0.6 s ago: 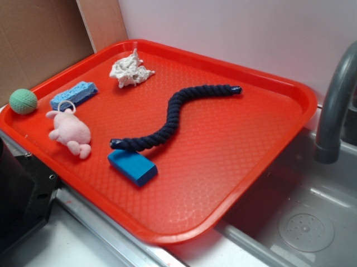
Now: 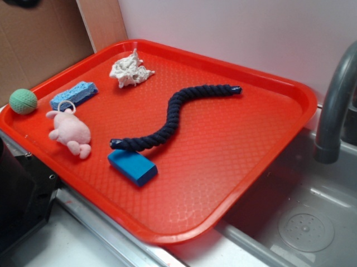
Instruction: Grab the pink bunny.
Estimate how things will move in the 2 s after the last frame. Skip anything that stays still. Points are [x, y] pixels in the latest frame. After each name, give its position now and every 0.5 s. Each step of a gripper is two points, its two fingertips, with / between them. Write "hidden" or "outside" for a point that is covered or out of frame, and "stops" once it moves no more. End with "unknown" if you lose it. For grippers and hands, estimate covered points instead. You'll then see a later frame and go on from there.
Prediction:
pink plush bunny: [70, 131] [70, 131] [71, 131] [63, 112] [49, 81]
robot's right gripper: [3, 9]/[35, 15] [9, 78]/[53, 69] [43, 134]/[87, 120] [68, 142]/[102, 133] [54, 86]/[81, 79]

